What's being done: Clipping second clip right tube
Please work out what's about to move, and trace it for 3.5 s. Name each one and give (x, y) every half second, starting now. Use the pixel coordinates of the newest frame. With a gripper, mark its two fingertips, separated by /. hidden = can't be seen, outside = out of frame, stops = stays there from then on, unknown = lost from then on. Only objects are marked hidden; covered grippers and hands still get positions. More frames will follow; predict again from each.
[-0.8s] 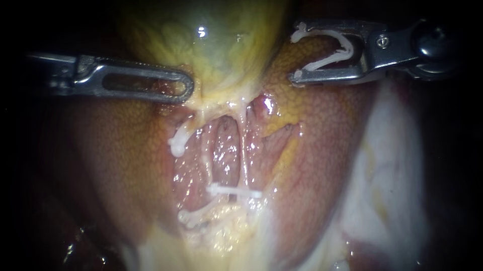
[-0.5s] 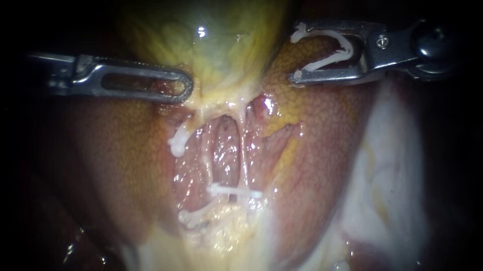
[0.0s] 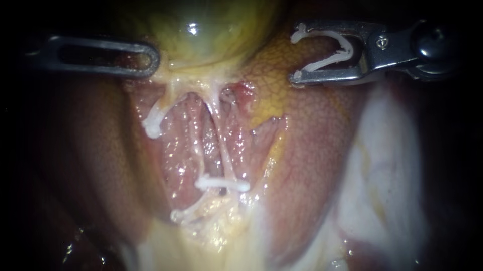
white surgical clip: (323, 51) (319, 59) (295, 98) (271, 134) (248, 156) (232, 167) (223, 176) (215, 185)
right gripper: (295, 24)/(289, 79) (292, 33)/(285, 84) (269, 74)/(264, 124) (246, 112)/(241, 162) (225, 139)/(218, 183) (206, 153)/(205, 192) (195, 167)/(195, 200) (183, 182)/(186, 208)

